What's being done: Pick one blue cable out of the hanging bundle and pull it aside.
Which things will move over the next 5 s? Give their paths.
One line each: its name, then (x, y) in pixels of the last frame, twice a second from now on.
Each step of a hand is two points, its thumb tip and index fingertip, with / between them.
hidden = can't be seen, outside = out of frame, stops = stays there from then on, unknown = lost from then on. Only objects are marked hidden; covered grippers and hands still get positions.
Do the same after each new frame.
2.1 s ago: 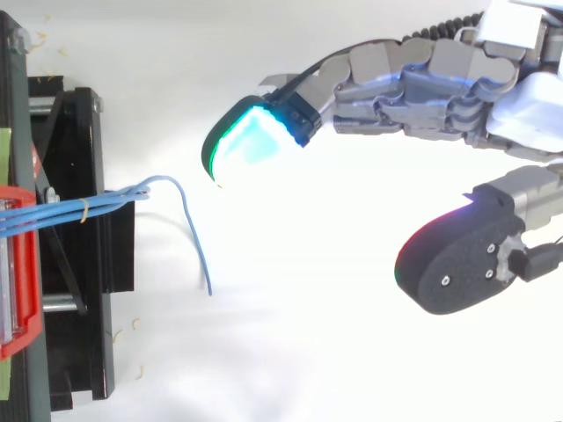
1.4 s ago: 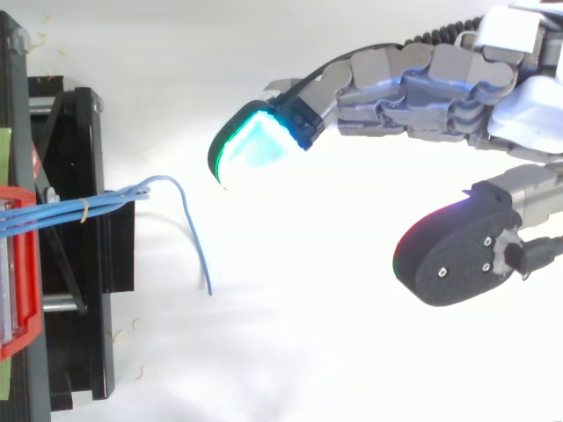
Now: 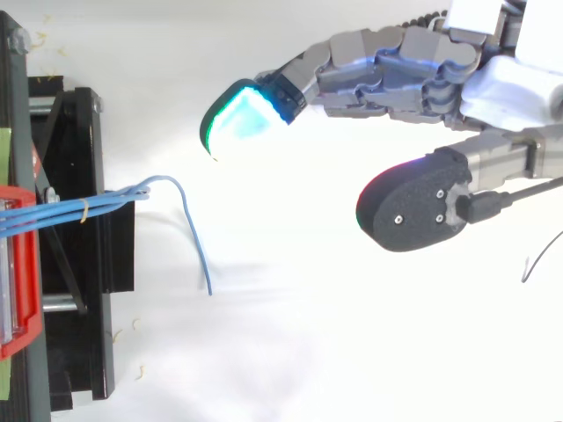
blue cable: (75, 207) (75, 207) (75, 207) (75, 207) (75, 207) (75, 207) (75, 207) (75, 207) (77, 203) (83, 209) (90, 217)
blue cable: (134, 190) (134, 190) (134, 190) (134, 190) (134, 190) (134, 190) (134, 190) (125, 203) (132, 195) (130, 209) (129, 222)
blue cable: (74, 217) (74, 217) (74, 217) (74, 217) (74, 217) (74, 217) (74, 217) (72, 218) (76, 221) (81, 230) (87, 241)
tan rubber band: (84, 210) (84, 210) (84, 210) (84, 210) (84, 210) (84, 210) (84, 210) (83, 212) (85, 209) (87, 216) (90, 224)
five-fingered robot hand: (356, 211)/(220, 158) (357, 194)/(219, 148) (360, 167)/(217, 132) (337, 159)/(204, 123) (295, 167)/(186, 120) (249, 193)/(163, 144) (218, 223)/(141, 176) (145, 235)/(80, 196) (132, 239)/(68, 206) (111, 250)/(62, 219) (119, 265)/(82, 237)

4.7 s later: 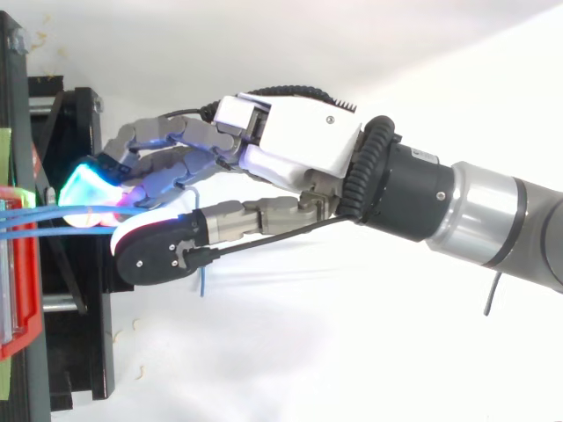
blue cable: (84, 209) (93, 222) (99, 237) (101, 246) (102, 259) (108, 271) (109, 271) (108, 268) (107, 265) (113, 265) (116, 262)
blue cable: (130, 211) (128, 229) (125, 245) (126, 254) (122, 268) (121, 281) (120, 281) (119, 278) stops
blue cable: (83, 230) (90, 249) (93, 264) (96, 276) (97, 293) (100, 305) stops
tan rubber band: (89, 216) (91, 229) (89, 244) (87, 251) (82, 262) (83, 271) (84, 271) (84, 268) (84, 266) (87, 264) (93, 262)
clear plastic flap: (7, 271) (7, 271) (7, 271) (7, 271) (7, 271) (7, 271) (7, 271) (7, 271) (7, 271) (8, 271) (24, 267)
five-fingered robot hand: (114, 251)/(71, 222) (122, 274)/(89, 247) (126, 285)/(99, 270) (135, 294)/(115, 282) (130, 304)/(114, 298) (129, 325)/(113, 311) (127, 324)/(114, 312) (124, 316)/(114, 309) (121, 309)/(114, 307) (125, 323)/(112, 308) (137, 342)/(116, 311)

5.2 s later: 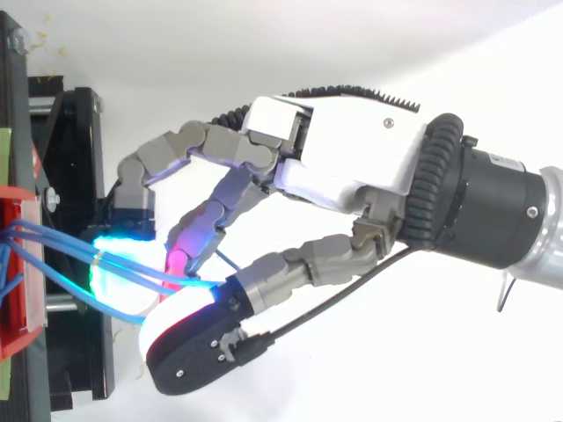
blue cable: (116, 260) (114, 241) (116, 230) (123, 227) (130, 234) (126, 227) (126, 223) (128, 220) (135, 225) (130, 221) (133, 213)
blue cable: (120, 272) (115, 252) (115, 240) (116, 242) (118, 246) (118, 241) (118, 240) (119, 241) (113, 238) (115, 211) (124, 200)
blue cable: (102, 308) (100, 281) (103, 263) (108, 261) (112, 267) (111, 262) (112, 261) (114, 261) (121, 253) (119, 245) (120, 246)
tan rubber band: (96, 261) (107, 251) (123, 245) (138, 254) (140, 261) (141, 254) (145, 255) (149, 262) (164, 263) hidden (180, 263)
five-fingered robot hand: (144, 350)/(118, 312) (134, 304)/(124, 300) (140, 284)/(133, 286) (154, 293)/(142, 282) (160, 306)/(144, 285) (157, 291)/(144, 279) (160, 285)/(149, 277) (167, 286)/(157, 276) (201, 320)/(164, 279) (182, 273)/(167, 270) (200, 280)/(176, 261)

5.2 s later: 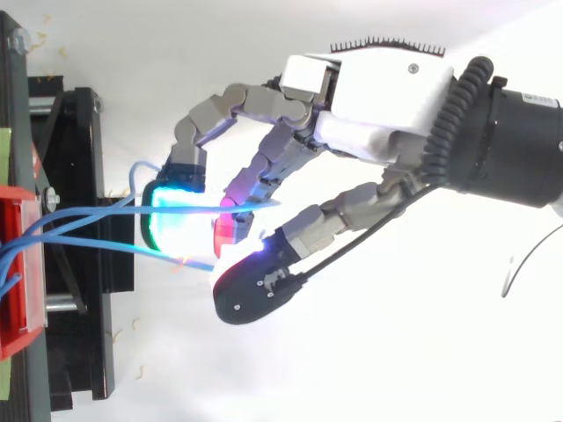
blue cable: (135, 210) (135, 200) (131, 201) (127, 201) (124, 214) (124, 224) stops
blue cable: (128, 199) (121, 197) (121, 196) (121, 195) (120, 194) stops
blue cable: (121, 247) (107, 212) (100, 215) (93, 218) (84, 227) (81, 228) stops
five-fingered robot hand: (212, 290)/(179, 258) (178, 197)/(183, 240) (179, 202)/(186, 236) (181, 207)/(189, 233) (195, 228)/(202, 247) (203, 247)/(206, 264) stops

